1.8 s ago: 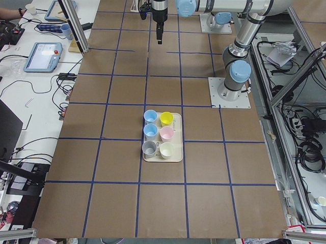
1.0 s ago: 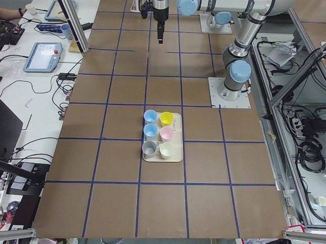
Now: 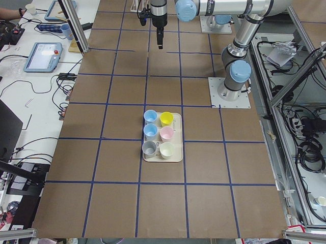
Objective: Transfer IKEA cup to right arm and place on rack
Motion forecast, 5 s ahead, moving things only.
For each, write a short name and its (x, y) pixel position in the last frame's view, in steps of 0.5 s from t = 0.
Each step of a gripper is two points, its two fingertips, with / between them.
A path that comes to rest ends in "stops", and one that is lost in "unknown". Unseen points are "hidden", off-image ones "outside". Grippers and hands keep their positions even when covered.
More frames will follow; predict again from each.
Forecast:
robot's left gripper: (161, 49)/(161, 39) (155, 64)/(157, 53) (151, 83)/(155, 71) (145, 104)/(153, 92) (139, 119)/(149, 108) (138, 123)/(149, 112) (140, 125)/(150, 114) (141, 126)/(151, 117) (145, 125)/(150, 120) (146, 125)/(150, 120) (147, 120)/(148, 120)

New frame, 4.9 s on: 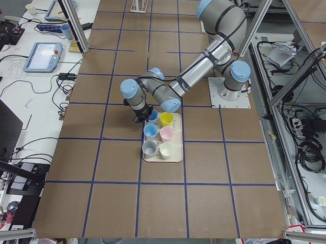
light blue cup: (151, 116) (146, 94) (141, 71) (138, 53) hidden hidden hidden hidden hidden hidden hidden
robot's left gripper: (148, 121)/(148, 121) (144, 116)/(144, 115) (137, 89)/(137, 89) (137, 52)/(137, 51) (143, 18)/(143, 18) outside outside outside outside outside outside

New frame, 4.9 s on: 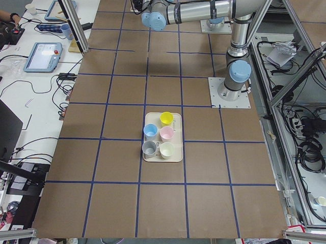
robot's left gripper: outside outside outside outside outside outside (152, 23)/(145, 8) (156, 46)/(152, 31) (163, 48)/(160, 35) (162, 42)/(160, 32) (158, 47)/(157, 37)

